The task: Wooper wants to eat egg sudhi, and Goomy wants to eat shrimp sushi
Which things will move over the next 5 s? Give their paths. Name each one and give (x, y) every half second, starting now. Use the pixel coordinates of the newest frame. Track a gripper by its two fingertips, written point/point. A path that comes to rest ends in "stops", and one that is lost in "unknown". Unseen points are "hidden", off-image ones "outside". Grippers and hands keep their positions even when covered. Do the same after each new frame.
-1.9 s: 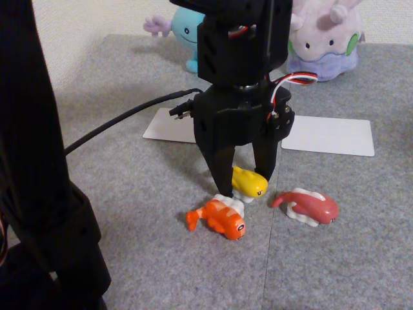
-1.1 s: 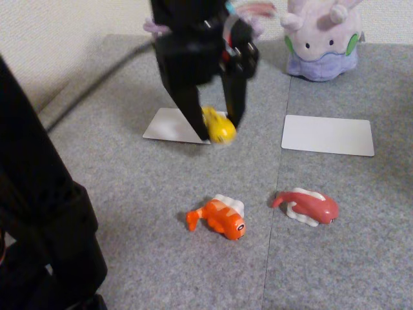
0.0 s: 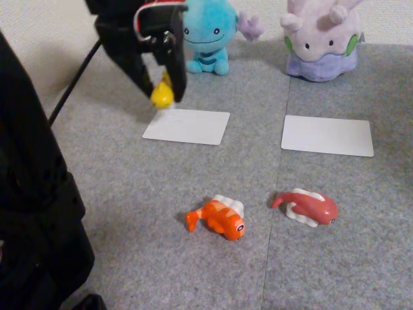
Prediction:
yellow fish-shaped sushi toy: (163, 92) (182, 105) (187, 121) (187, 121) (187, 121) (187, 121) (187, 121) hidden hidden hidden (187, 121)
gripper: (160, 103)/(162, 103) (178, 112)/(180, 112) (180, 130)/(189, 130) (176, 107)/(217, 105) (160, 62)/(209, 49) (159, 108)/(211, 93) (157, 181)/(199, 158) (203, 217)/(237, 192) (214, 222)/(249, 196) (208, 233)/(243, 207) (206, 245)/(241, 219)

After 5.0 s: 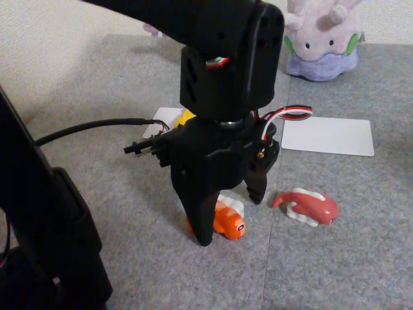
orange striped fish-shaped sushi toy: (219, 217) (219, 217) (226, 209) (212, 203) (203, 170) (248, 110) (304, 103) (321, 117) (317, 128) stops
gripper: (206, 245)/(241, 219) (208, 241)/(234, 222) (216, 243)/(228, 233) (214, 240)/(226, 233) (195, 190)/(209, 185) (245, 117)/(260, 113) (303, 118)/(317, 116) (313, 134)/(327, 133) (303, 133)/(344, 130) (276, 101)/(332, 96) (249, 60)/(308, 53)

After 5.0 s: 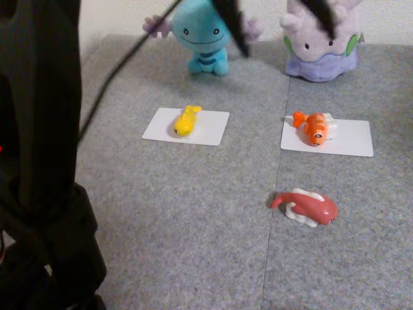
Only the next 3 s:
gripper: (249, 60)/(308, 53) (138, 34)/(196, 25) (113, 93)/(166, 92) (115, 134)/(166, 134) (117, 148)/(168, 148) stops

